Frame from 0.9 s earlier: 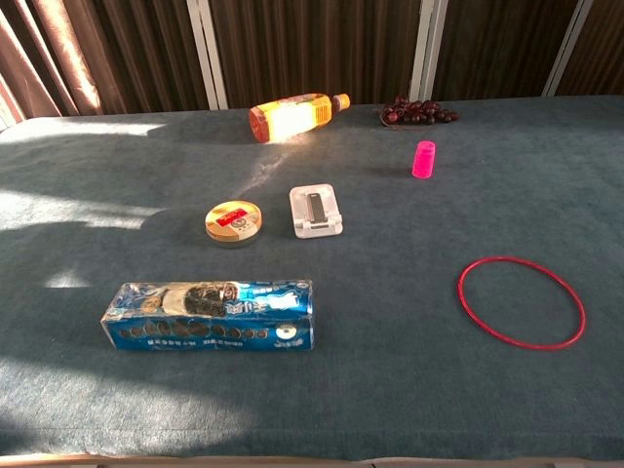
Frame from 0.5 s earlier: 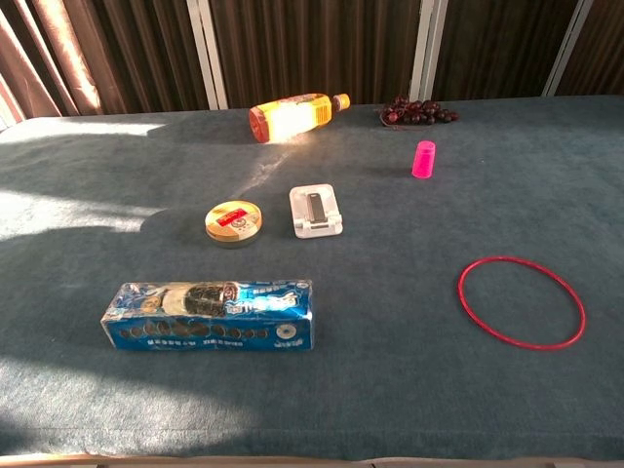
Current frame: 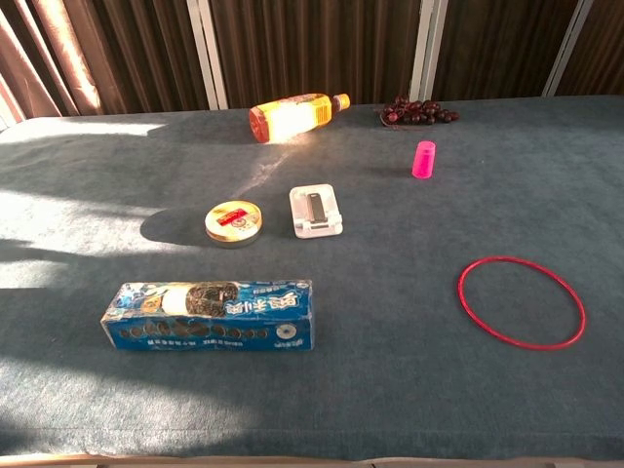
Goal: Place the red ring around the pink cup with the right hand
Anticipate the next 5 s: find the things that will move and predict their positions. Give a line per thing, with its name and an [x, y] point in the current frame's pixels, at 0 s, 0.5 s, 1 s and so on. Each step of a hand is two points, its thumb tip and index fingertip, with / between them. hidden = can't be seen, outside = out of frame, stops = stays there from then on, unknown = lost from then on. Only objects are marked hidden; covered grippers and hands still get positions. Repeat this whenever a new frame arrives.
red ring: [522, 302] [522, 302] [522, 302] [522, 302] [522, 302] [522, 302] [545, 292] [572, 269] [552, 190] [506, 134] [460, 134]
right robot hand: outside [622, 317]/[607, 291] [588, 334]/[562, 310] [573, 340]/[550, 319] [565, 346]/[545, 327] [560, 350]/[543, 333] [560, 351]/[551, 338] [561, 335]/[558, 327] [527, 249]/[526, 242] [476, 180]/[478, 174] [430, 168]/[433, 163]

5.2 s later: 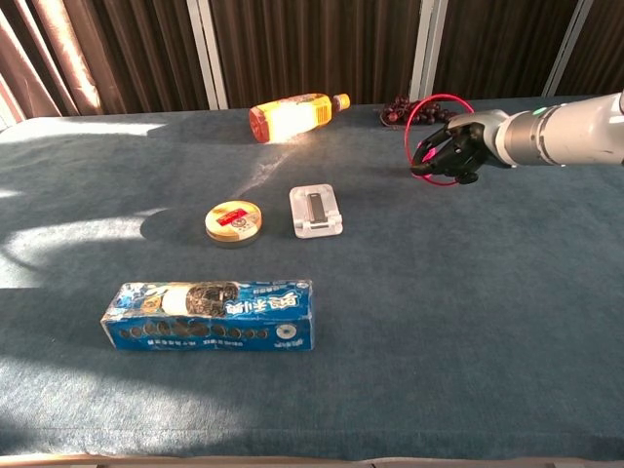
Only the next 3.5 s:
red ring: [442, 139] [436, 135] [432, 137] [430, 149] [432, 167] [427, 182] stops
right robot hand: [412, 170]/[415, 165] [409, 165]/[413, 160] [412, 167]/[415, 161] [411, 180]/[413, 172] [421, 194]/[420, 184] [427, 189]/[413, 179] [426, 174]/[406, 154] outside

